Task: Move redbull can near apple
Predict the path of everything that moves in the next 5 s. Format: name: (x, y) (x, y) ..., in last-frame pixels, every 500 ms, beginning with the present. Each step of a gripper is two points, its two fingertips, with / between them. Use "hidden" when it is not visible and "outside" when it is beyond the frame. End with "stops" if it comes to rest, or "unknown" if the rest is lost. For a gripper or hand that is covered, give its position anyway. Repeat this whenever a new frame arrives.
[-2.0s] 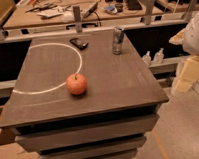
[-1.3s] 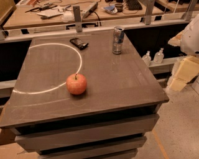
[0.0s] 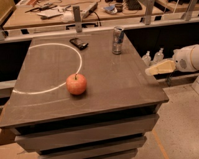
red bull can: (118, 40) (118, 40) (118, 40) (118, 40) (118, 40) (118, 40) (118, 40) (119, 40) (122, 40) (125, 39) (129, 41)
robot gripper: (146, 72)/(152, 63) (145, 68)/(154, 59) (138, 63)/(149, 55) (129, 58)/(140, 51) (120, 52)/(132, 47) (112, 49)/(127, 42) (105, 49)/(123, 39) (106, 46)/(118, 37) (111, 43)/(119, 37) (116, 40)/(121, 37) (120, 41)/(124, 38)

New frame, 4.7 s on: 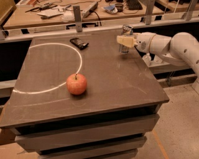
red bull can: (126, 39) (131, 42) (135, 44) (133, 44) (131, 43) (125, 49) (119, 55) (114, 58) (107, 63) (101, 68) (97, 70)
robot gripper: (117, 39)/(121, 37) (121, 42)/(125, 39) (126, 45)/(129, 42) (123, 45)/(126, 40) (121, 44)/(124, 39) (114, 52)/(117, 46) (108, 57)/(111, 51) (103, 61)/(106, 54) (96, 66)/(99, 59) (90, 71)/(94, 64) (86, 74)/(90, 66)

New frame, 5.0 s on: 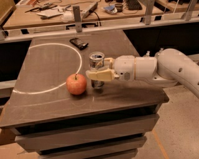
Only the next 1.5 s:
red bull can: (97, 70) (94, 71) (94, 73) (95, 75)
robot gripper: (86, 74)/(90, 66) (83, 75)/(87, 67) (85, 81)/(92, 64) (90, 88)/(101, 58)

